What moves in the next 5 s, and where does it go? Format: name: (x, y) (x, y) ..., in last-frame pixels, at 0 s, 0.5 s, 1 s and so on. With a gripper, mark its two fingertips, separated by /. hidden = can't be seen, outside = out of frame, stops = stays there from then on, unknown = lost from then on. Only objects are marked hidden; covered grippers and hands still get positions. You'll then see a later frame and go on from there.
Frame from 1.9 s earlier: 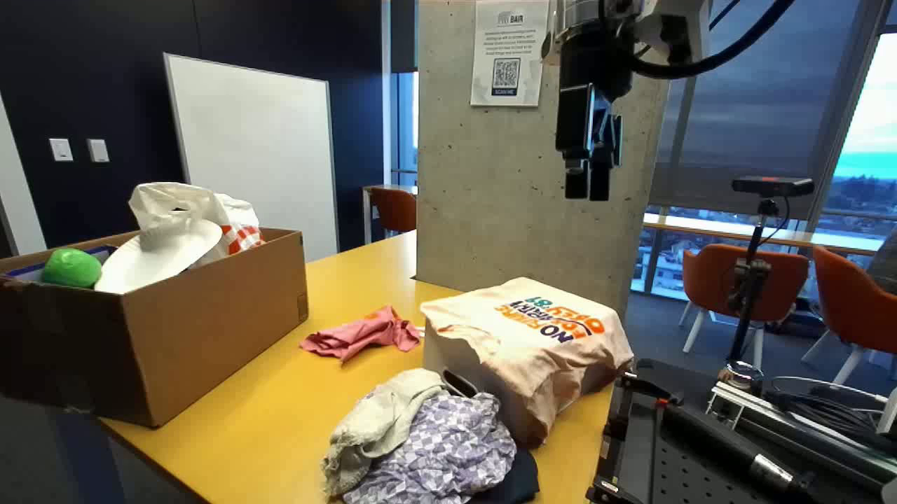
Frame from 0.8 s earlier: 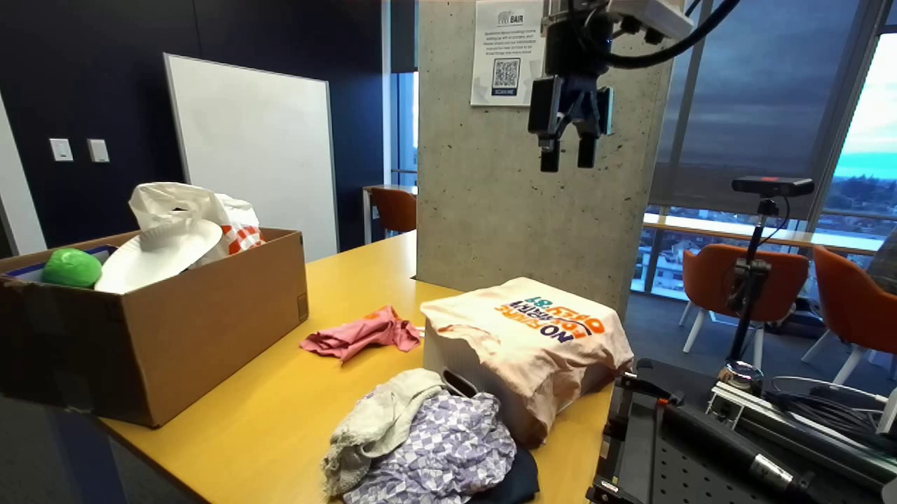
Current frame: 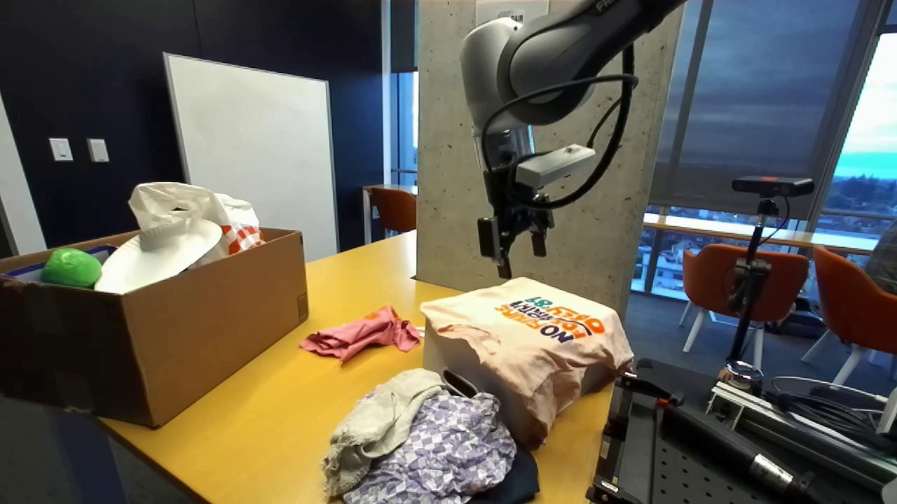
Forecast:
peach printed t-shirt: (533, 343) (533, 343) (533, 343) (533, 343) (533, 343) (532, 343) (527, 341) (515, 341) (511, 338) (519, 334) (537, 332)
gripper: (539, 255)/(508, 276) (514, 298)/(485, 322) (498, 324)/(469, 350) (490, 328)/(465, 352) (481, 336)/(471, 346) (472, 338)/(470, 339) (456, 309)/(454, 311) (437, 285)/(435, 286) (429, 273)/(428, 274) (469, 262)/(467, 263) (539, 251)/(538, 253)

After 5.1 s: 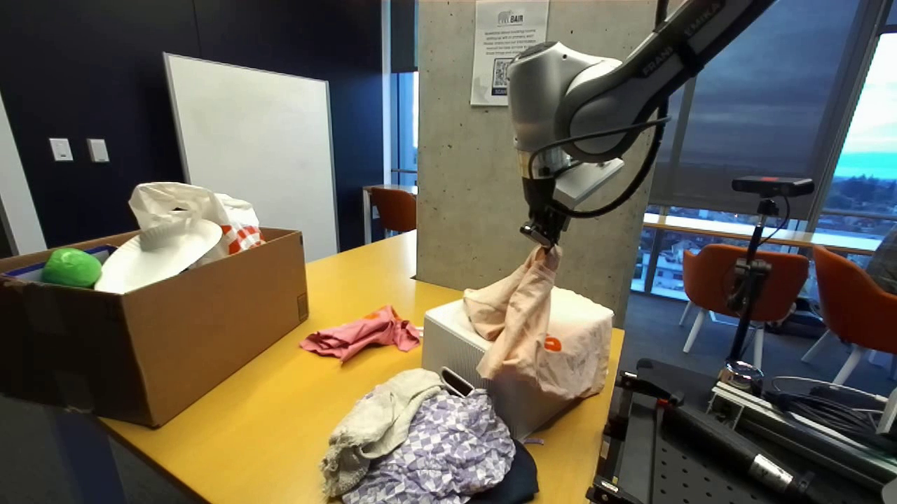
peach printed t-shirt: (540, 332) (573, 326) (584, 340) (579, 340) (579, 340) (579, 340) (579, 340) (578, 340) stops
gripper: (550, 252)/(548, 253) (612, 260)/(611, 262) (628, 268)/(617, 275) (627, 258)/(600, 273) (589, 268)/(557, 278) (577, 293)/(545, 301) (573, 311)/(541, 316) (556, 317)/(526, 319) (535, 311)/(507, 311) (527, 315)/(501, 316) (515, 310)/(489, 310)

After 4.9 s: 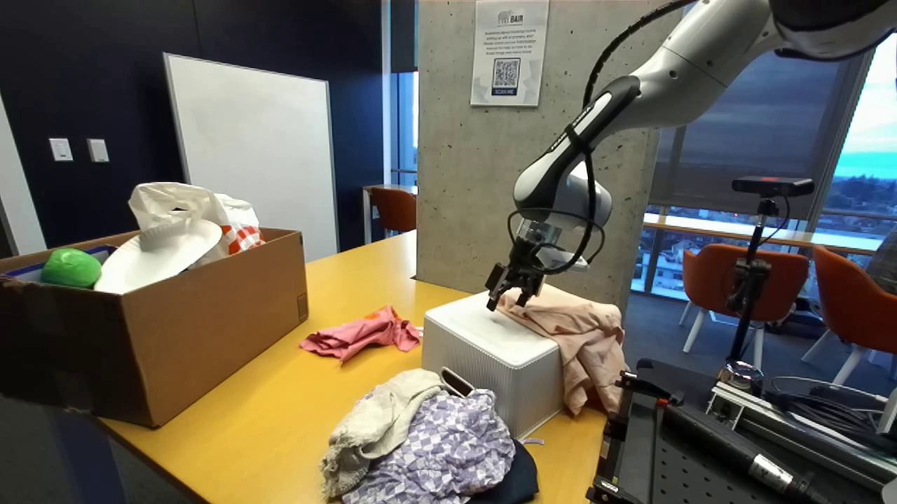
peach printed t-shirt: (573, 336) (565, 332) (556, 333) (550, 333) (540, 329) stops
gripper: (517, 311)/(491, 311) (499, 310)/(474, 310) (482, 312)/(457, 312) (474, 306)/(450, 307) (462, 300)/(439, 300) (459, 287)/(435, 290) (514, 253)/(490, 263) (546, 278)/(526, 298) (535, 297)/(515, 318) (523, 306)/(513, 317) (522, 305)/(522, 305)

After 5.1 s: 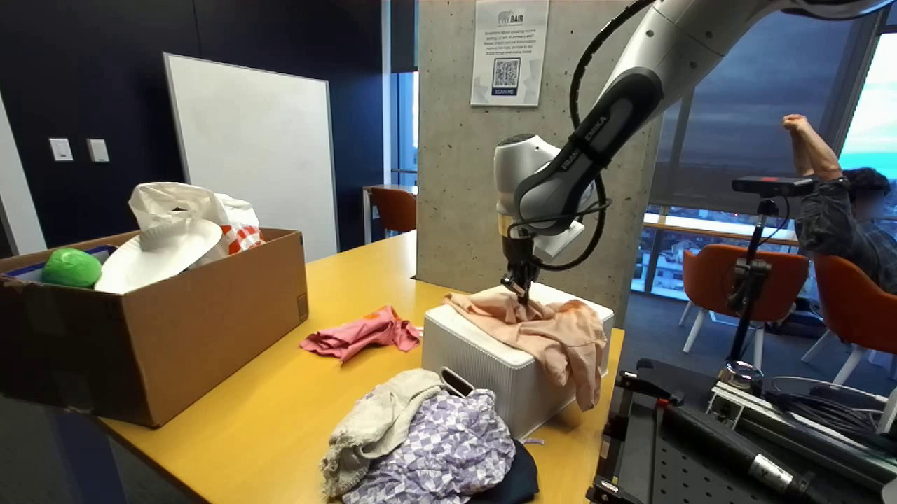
gripper: (524, 301)/(523, 302) (543, 281)/(542, 281) (561, 279)/(561, 279) (564, 273)/(554, 281) (566, 253)/(540, 268) (567, 271)/(541, 289) (568, 284)/(543, 304) (571, 292)/(546, 312) (562, 294)/(545, 308) (555, 302)/(551, 304) (554, 297)/(553, 298)

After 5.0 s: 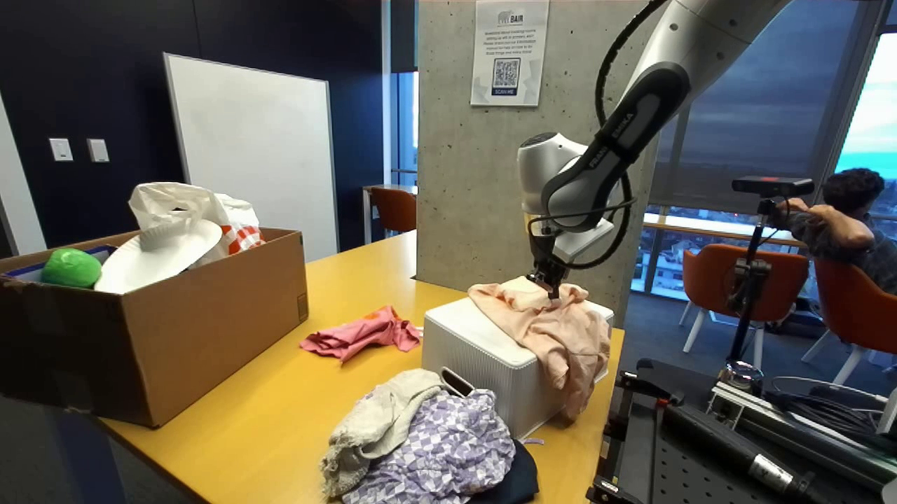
gripper: (554, 297)/(553, 298) (558, 283)/(557, 283) (554, 262)/(554, 262) (532, 260)/(532, 261) (531, 267)/(530, 268) (535, 256)/(527, 262) (526, 245)/(501, 254) (525, 266)/(493, 271) (547, 289)/(514, 294) (561, 304)/(528, 311) (565, 316)/(532, 325)

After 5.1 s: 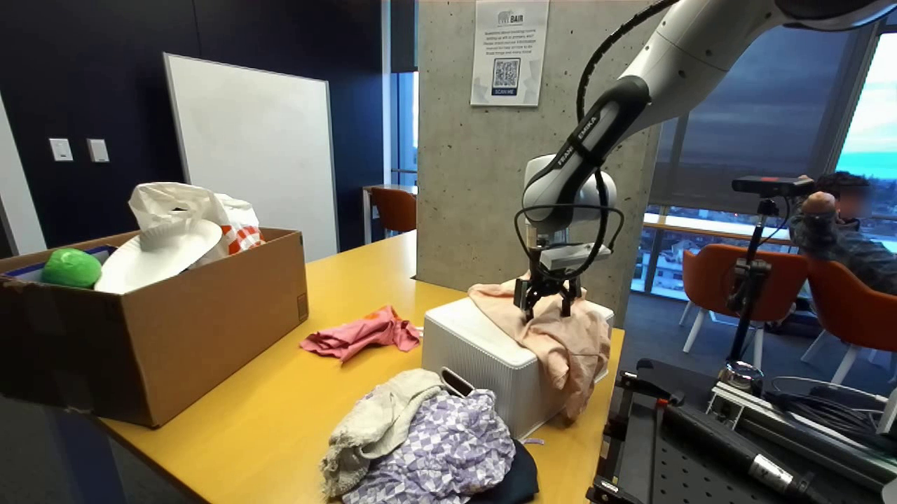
peach printed t-shirt: (549, 329) (546, 328) (542, 328) (536, 326) (530, 324) stops
gripper: (565, 316)/(532, 325) (559, 319)/(526, 328) (548, 316)/(516, 324) (531, 310)/(499, 319) (515, 303)/(483, 311) (510, 296)/(478, 305) (536, 294)/(503, 310) (560, 309)/(536, 336) (546, 313)/(526, 342) (548, 323)/(529, 353) (544, 338)/(536, 350)

